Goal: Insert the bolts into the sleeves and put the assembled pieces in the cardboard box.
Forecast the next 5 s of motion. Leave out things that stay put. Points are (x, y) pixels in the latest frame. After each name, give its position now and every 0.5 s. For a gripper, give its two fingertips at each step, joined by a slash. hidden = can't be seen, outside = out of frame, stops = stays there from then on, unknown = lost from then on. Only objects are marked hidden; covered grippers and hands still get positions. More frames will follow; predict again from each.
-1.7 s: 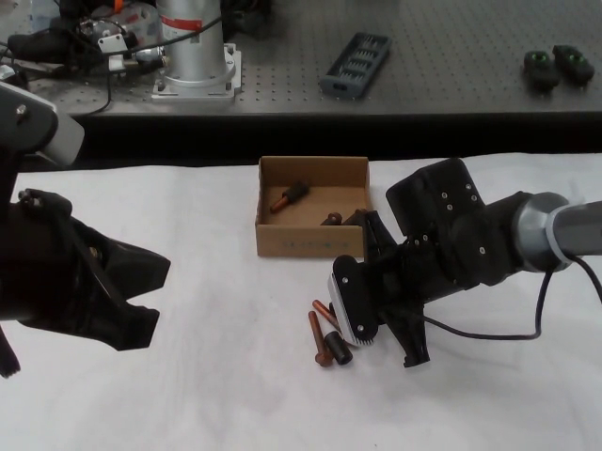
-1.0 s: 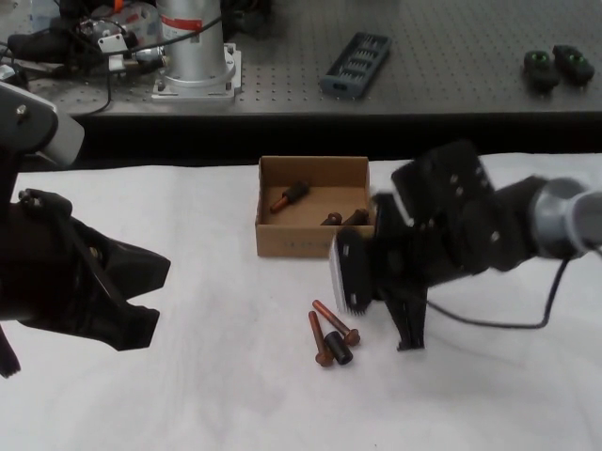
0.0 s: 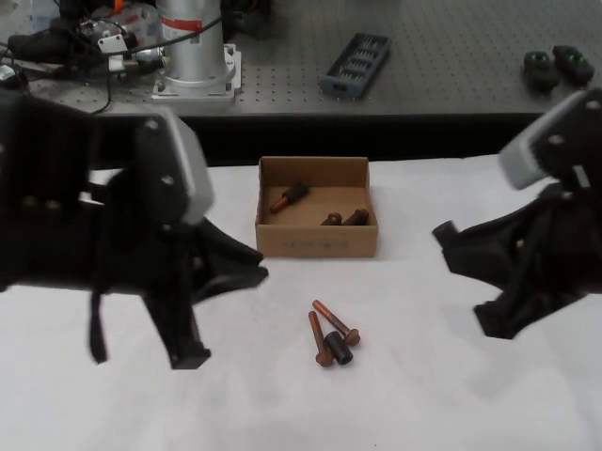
black cylindrical sleeve: (451, 240) (455, 238) (459, 236) stops
left gripper: (266, 275)/(261, 256) (276, 296)/(280, 272) (285, 317)/(300, 289) (294, 337)/(320, 306) (300, 340)/(323, 313) (308, 342)/(329, 317) (316, 347)/(338, 322) (317, 356)/(340, 331) (317, 356)/(340, 331) (315, 354)/(338, 329) (307, 347)/(328, 326)

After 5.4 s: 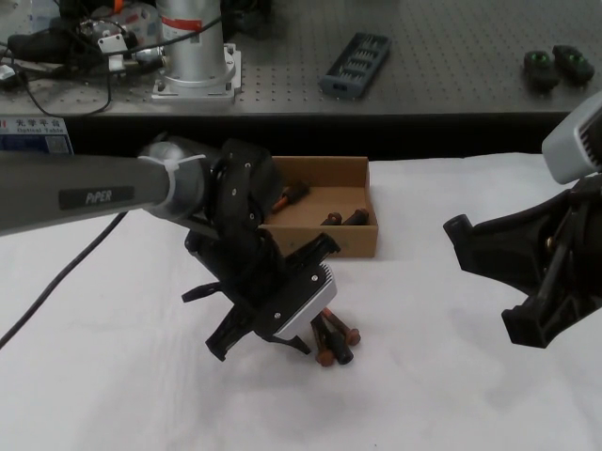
black cylindrical sleeve: (463, 235) (463, 235) (463, 235) (463, 235) (462, 241) (461, 248) (461, 246) (475, 231) (522, 195) (537, 171) (416, 203)
copper-colored bolt: (320, 340) (320, 340) (325, 339) (325, 339) (325, 339) (325, 339) (326, 339) (343, 339) (326, 255) (299, 154) (271, 89)
copper-colored bolt: (337, 322) (337, 322) (340, 320) (342, 319) (343, 319) (343, 319) (344, 319) (350, 315) (353, 312) stops
black cylindrical sleeve: (339, 348) (339, 348) (345, 346) (348, 345) (350, 345) (350, 345) (351, 345) (361, 340) (367, 337) stops
left gripper: (309, 352)/(329, 335) (310, 356)/(329, 336) (316, 355)/(336, 335) (320, 355)/(338, 336) (321, 356)/(339, 338) (321, 356)/(336, 342) (324, 354)/(335, 346) (340, 355)/(351, 346) (333, 259)/(335, 249) (313, 143)/(308, 134) (285, 71)/(280, 64)
right gripper: (458, 256)/(462, 245) (458, 256)/(462, 245) (458, 256)/(462, 245) (458, 256)/(462, 245) (458, 261)/(461, 250) (457, 268)/(461, 257) (457, 266)/(461, 256) (471, 251)/(475, 241) (513, 218)/(517, 208) (524, 197)/(528, 186) (408, 224)/(411, 213)

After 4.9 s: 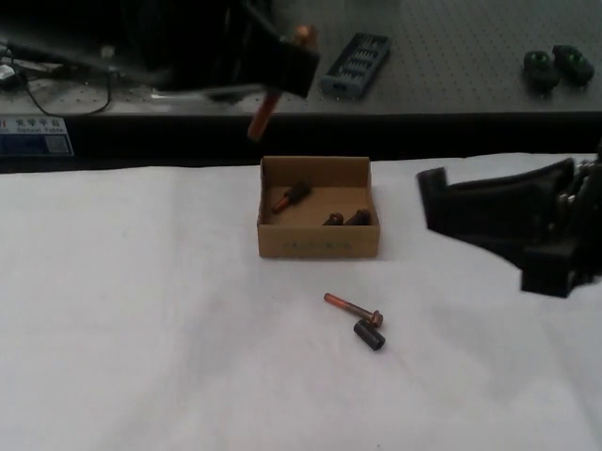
black cylindrical sleeve: (435, 192) (338, 249) (277, 220) (256, 181) (255, 156) (254, 149) (256, 143) (268, 137) (280, 132) (300, 131) (334, 137)
copper-colored bolt: (283, 82) (225, 117) (262, 111) (253, 85) (237, 74) (243, 75) (250, 80) (265, 102) (279, 124) (302, 141) (337, 149)
left gripper: (298, 62)/(293, 55) (234, 109)/(230, 100) (276, 102)/(271, 95) (267, 70)/(262, 65) (251, 60)/(247, 56) (256, 62)/(252, 58) (262, 66)/(258, 61) (272, 77)/(267, 71) (282, 88)/(277, 81) (255, 91)/(249, 82) (172, 82)/(167, 72)
right gripper: (427, 212)/(430, 202) (334, 271)/(337, 259) (271, 238)/(274, 228) (250, 202)/(253, 192) (246, 178)/(250, 169) (246, 170)/(249, 162) (248, 162)/(251, 154) (258, 152)/(262, 143) (269, 141)/(273, 133) (290, 137)/(293, 130) (325, 144)/(328, 136)

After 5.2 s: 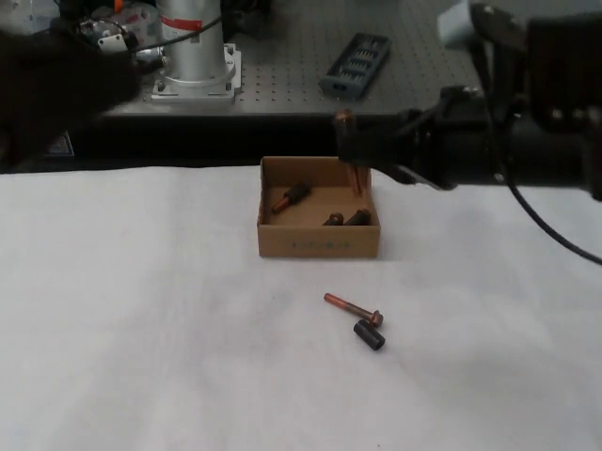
black cylindrical sleeve: (348, 139) (327, 155) (322, 193) (305, 206) (286, 216) (292, 215) stops
copper-colored bolt: (351, 152) (329, 164) (325, 201) (309, 210) (289, 220) (293, 219) stops
left gripper: (139, 79)/(134, 68) (40, 216)/(36, 209) (40, 216)/(36, 209) (40, 216)/(36, 209) (40, 216)/(36, 209) (40, 216)/(36, 209) (40, 216)/(36, 209) (45, 218)/(40, 210) (50, 219)/(45, 212) (55, 221)/(50, 213) (67, 225)/(62, 218)
right gripper: (340, 147)/(342, 139) (321, 162)/(325, 154) (316, 200)/(318, 188) (312, 196)/(299, 173) (365, 175)/(358, 143) (454, 259)/(456, 244) (489, 278)/(490, 266) (437, 282)/(440, 270) (386, 286)/(390, 274) (334, 289)/(340, 278) (352, 307)/(357, 297)

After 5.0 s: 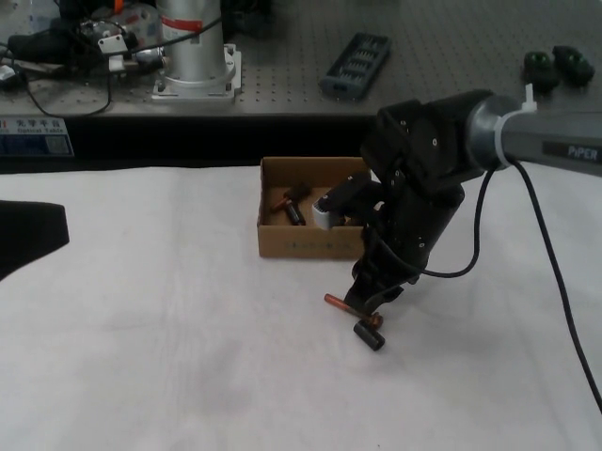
copper-colored bolt: (355, 311) (353, 314) (354, 314) (353, 315) (361, 324) (369, 333) (369, 333) (363, 335) (348, 357) (349, 356) (374, 363)
black cylindrical sleeve: (369, 335) (365, 338) (360, 341) (349, 350) (349, 351) (349, 351) (349, 359) (355, 372) (354, 374) (354, 374) (368, 377)
left gripper: (67, 225)/(62, 218) (67, 225)/(62, 218) (67, 225)/(62, 218) (67, 225)/(62, 218) (67, 230)/(62, 222) (67, 234)/(62, 227) (65, 250)/(61, 241) (61, 285)/(58, 276) stops
right gripper: (352, 307)/(357, 297) (348, 317)/(355, 304) (349, 321)/(357, 308) (349, 323)/(357, 309) (360, 331)/(365, 319) (370, 340)/(373, 328) (375, 340)/(372, 327) (373, 340)/(362, 330) (355, 358)/(341, 355) (356, 357)/(341, 354) (381, 366)/(367, 363)

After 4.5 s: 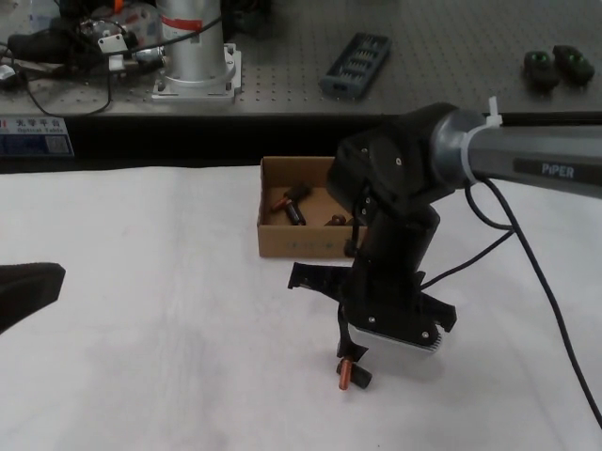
copper-colored bolt: (349, 356) (374, 363) (389, 368) (398, 372) (404, 373) stops
black cylindrical sleeve: (354, 374) (368, 377) (377, 379) (373, 399) (368, 414) stops
left gripper: (61, 285)/(58, 276) (61, 285)/(58, 276) (61, 285)/(58, 276) (61, 285)/(58, 276) (62, 283)/(59, 275) (63, 277)/(60, 269) (64, 270)/(60, 262) stops
right gripper: (356, 357)/(341, 354) (381, 366)/(367, 363) (399, 373)/(374, 364) (420, 361)/(380, 342) (410, 348)/(372, 320) (394, 335)/(383, 316) (391, 318)/(420, 320) (387, 327)/(423, 335) (383, 343)/(419, 353) (380, 357)/(416, 367) (386, 361)/(420, 370)

